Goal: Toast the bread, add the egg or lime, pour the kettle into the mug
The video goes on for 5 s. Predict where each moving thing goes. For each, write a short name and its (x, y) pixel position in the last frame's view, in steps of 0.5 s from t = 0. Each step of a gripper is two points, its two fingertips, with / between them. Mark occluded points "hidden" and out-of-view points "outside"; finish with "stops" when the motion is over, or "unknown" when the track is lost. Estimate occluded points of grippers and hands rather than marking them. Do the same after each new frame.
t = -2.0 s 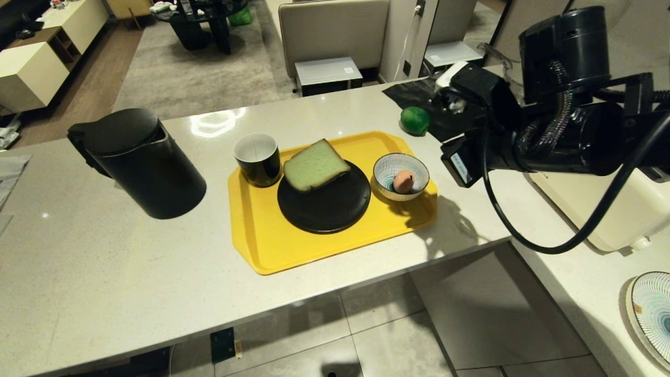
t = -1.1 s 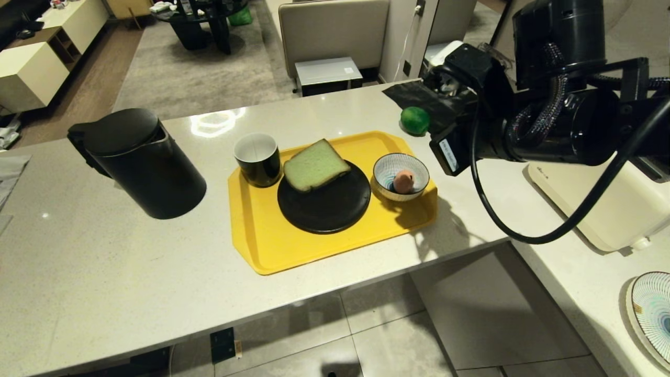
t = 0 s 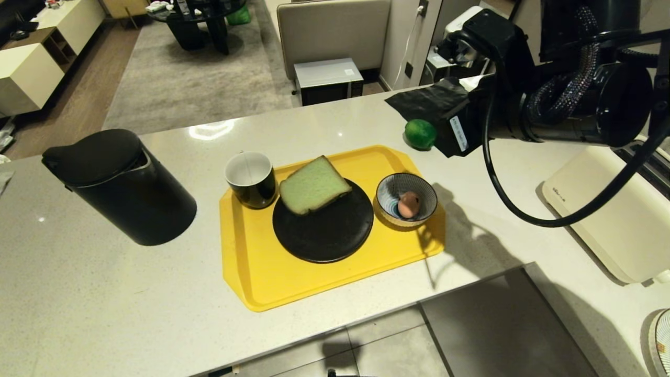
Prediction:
robot's right gripper: (448, 114)/(449, 113) (452, 126)/(453, 126) (426, 165)/(431, 161) (394, 182)/(428, 165) (395, 196)/(446, 189) (389, 204)/(443, 196) (384, 203)/(440, 196) (384, 201)/(440, 194) (383, 199)/(437, 192) (385, 199)/(439, 193) (391, 190)/(441, 184)

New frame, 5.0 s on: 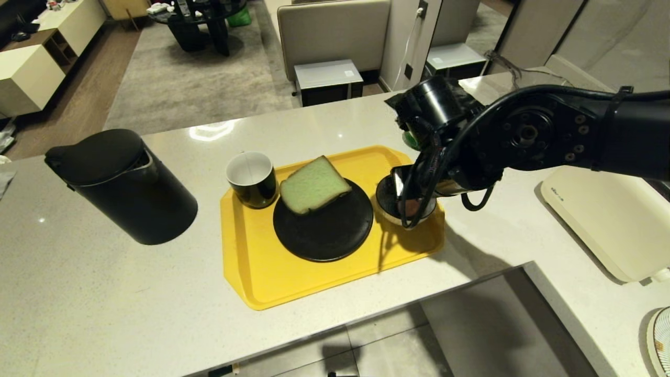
robot's right gripper: (391, 190)/(441, 184) (418, 183)/(422, 182) (435, 164)/(436, 164) (489, 126)/(490, 126) (594, 100)/(595, 99) (511, 83)/(531, 74) (413, 111)/(444, 83) (414, 127)/(450, 98) (420, 106)/(467, 78) (429, 79)/(483, 49) (436, 70)/(490, 37)

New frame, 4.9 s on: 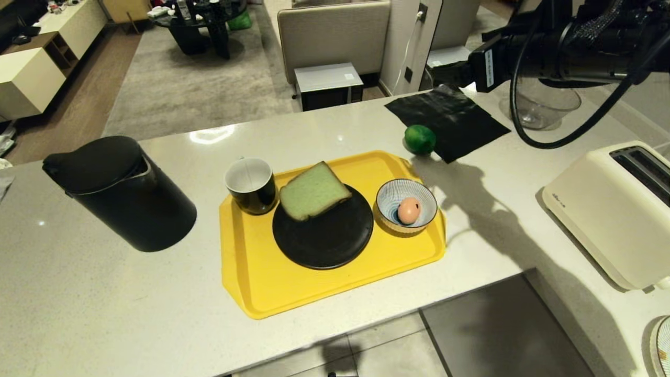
green lime: (420, 139) (426, 156) (426, 156) (426, 156) (426, 156) (426, 156) (426, 156) (425, 155) (422, 156) (421, 157) (426, 157)
robot's right gripper: (436, 71)/(489, 38) (437, 85)/(489, 51) (429, 125)/(469, 89) (421, 150)/(459, 120) (420, 163)/(457, 136) (408, 164)/(444, 139) (404, 167)/(439, 142) (404, 170)/(439, 146) (412, 165)/(431, 153) (416, 164)/(429, 155) (429, 164)/(441, 156)

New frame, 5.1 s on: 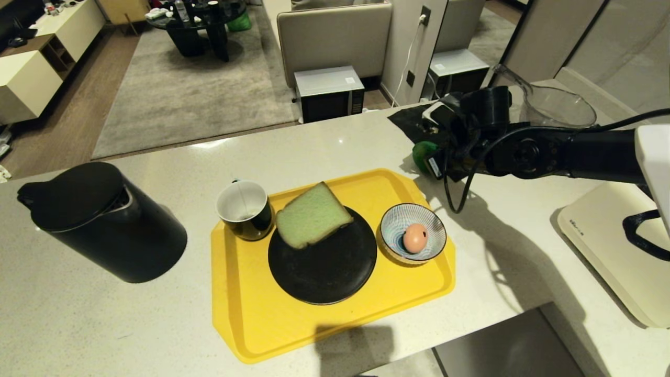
green lime: (428, 157) (428, 155) (428, 152) (428, 152) (428, 152) hidden hidden (456, 158) (465, 162) (478, 163) (493, 166)
robot's right gripper: (435, 164)/(446, 158) (467, 167)/(468, 167) (472, 148)/(472, 148) (439, 116)/(440, 115) (416, 126)/(416, 126) (418, 138)/(419, 137) (437, 141)/(438, 140) (466, 146)/(467, 145) (484, 156)/(485, 155) (498, 147)/(499, 146) (503, 135)/(504, 134)

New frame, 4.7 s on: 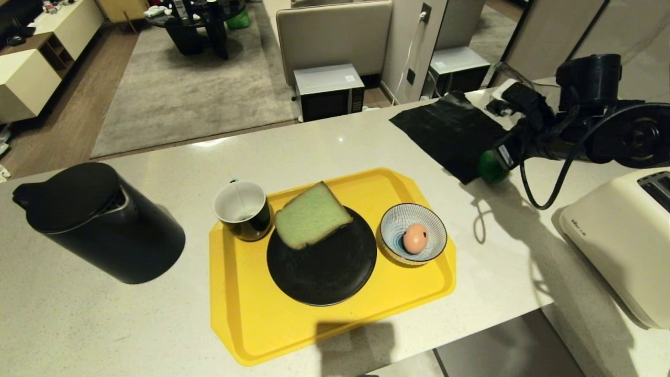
green lime: (493, 165) (493, 166) (491, 167) (487, 168) (486, 169) (484, 164) (481, 159) (481, 156) (481, 156) (479, 155) (516, 166)
robot's right gripper: (498, 140)/(499, 139) (515, 137)/(516, 136) (533, 128)/(533, 128) (565, 72)/(566, 72) (587, 48)/(588, 47) (593, 41)/(594, 40) (589, 48)/(590, 48) (590, 47)/(591, 46) (541, 50)/(542, 49) (527, 66)/(528, 65) (555, 37)/(556, 36)

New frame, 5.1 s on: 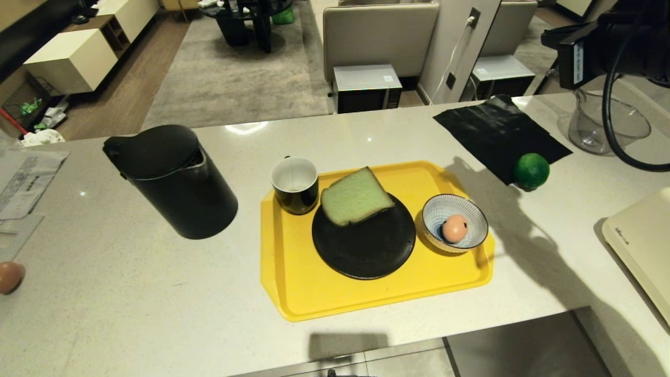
green lime: (531, 171) (535, 174) (547, 190) (555, 202) stops
robot's right gripper: (554, 35)/(555, 34) (552, 44)/(553, 43) (546, 52)/(547, 51) (561, 72)/(562, 72) (571, 133)/(573, 132) (577, 154)/(578, 154) (563, 166)/(597, 154) (564, 183)/(619, 166) (540, 194)/(601, 187) (541, 200)/(604, 193) (538, 204)/(601, 196)

